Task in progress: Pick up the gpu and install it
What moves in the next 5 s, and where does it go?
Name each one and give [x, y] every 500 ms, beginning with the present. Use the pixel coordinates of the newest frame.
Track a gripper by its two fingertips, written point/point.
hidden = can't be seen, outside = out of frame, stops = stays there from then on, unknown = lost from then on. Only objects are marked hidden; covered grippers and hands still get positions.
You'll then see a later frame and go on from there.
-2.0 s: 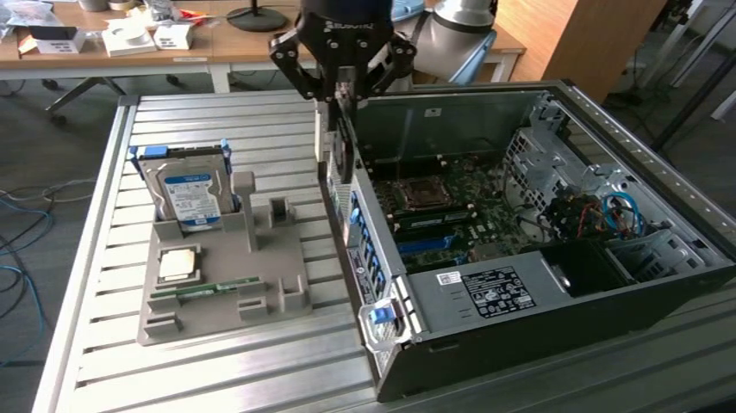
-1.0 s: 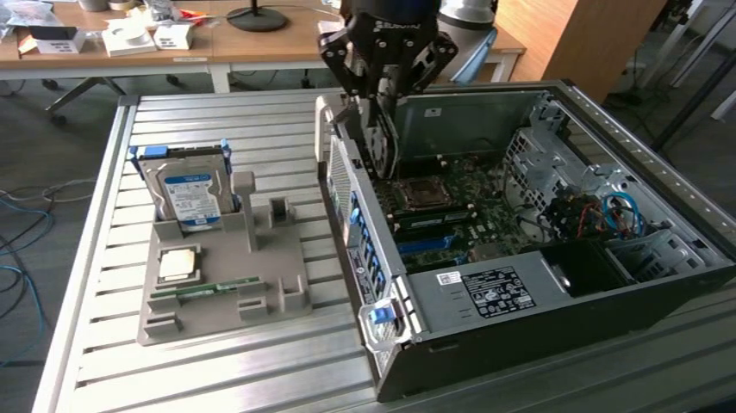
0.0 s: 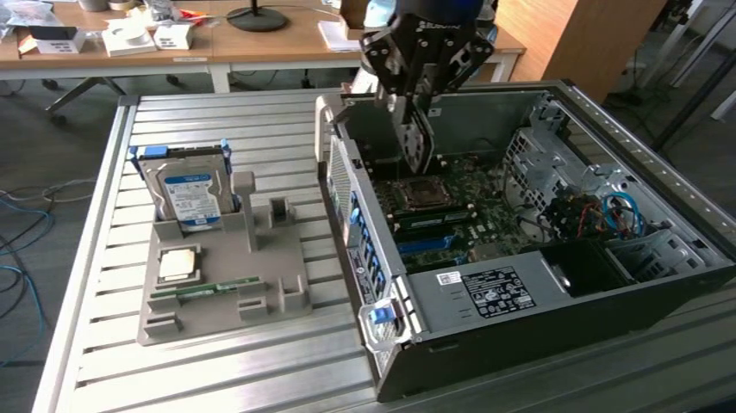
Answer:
graphics card: [411, 125] [429, 123] [445, 120] [457, 119] [469, 118] [481, 117] [490, 115] [494, 115] stops
gripper: [419, 118]/[406, 119] [436, 116]/[423, 117] [452, 115]/[440, 116] [467, 113]/[455, 114] [480, 112]/[468, 113] [491, 112]/[479, 112] [503, 111]/[491, 112] [507, 110]/[496, 111] [507, 111]/[495, 112] [505, 117]/[493, 118] [505, 117]/[493, 118]

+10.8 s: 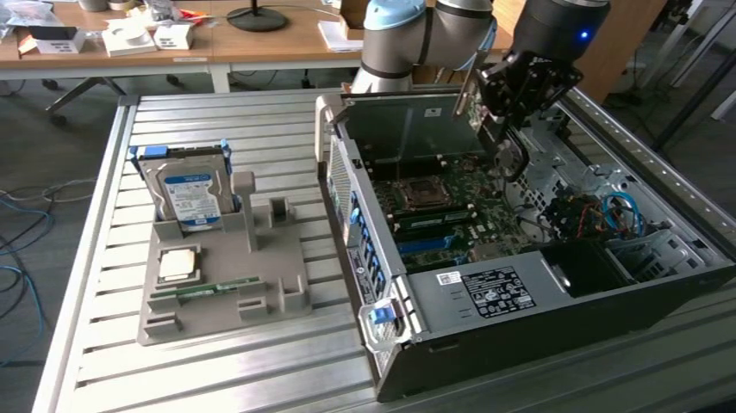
graphics card: [495, 131] [493, 131] [491, 131] [489, 132] [487, 132] [485, 132] [483, 133] [480, 134] [479, 135] stops

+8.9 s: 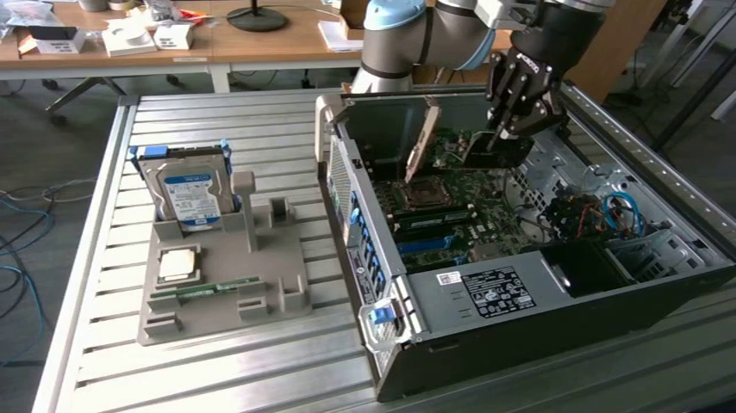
graphics card: [471, 148] [473, 149] [474, 151] [475, 151] [474, 152] [472, 153] [470, 157] [468, 161] [466, 164] [465, 167] [464, 171]
gripper: [491, 138]/[496, 147] [492, 139]/[498, 147] [494, 139]/[500, 147] [494, 138]/[500, 146] [494, 138]/[500, 146] [492, 140]/[498, 148] [490, 143]/[495, 152] [487, 148]/[493, 157] [485, 153]/[491, 161] stops

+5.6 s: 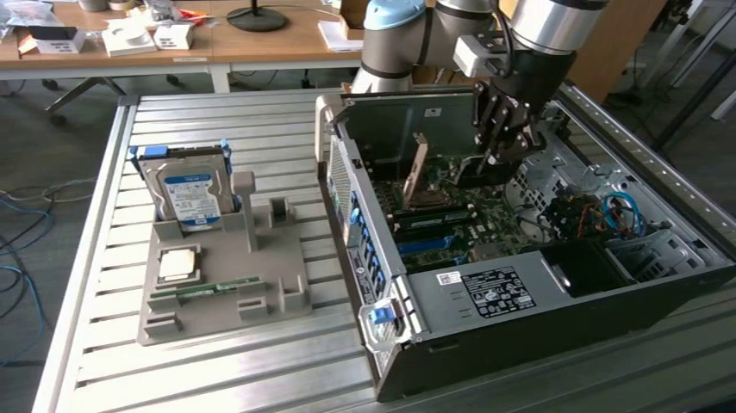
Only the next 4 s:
graphics card: [462, 174] [461, 177] [460, 179] [459, 181] [460, 183] [461, 186] [462, 189] stops
gripper: [480, 161]/[486, 170] [480, 162]/[485, 170] [479, 165]/[484, 173] [478, 168]/[483, 177] [476, 172]/[482, 180] [477, 173]/[482, 181] [480, 176]/[485, 184] stops

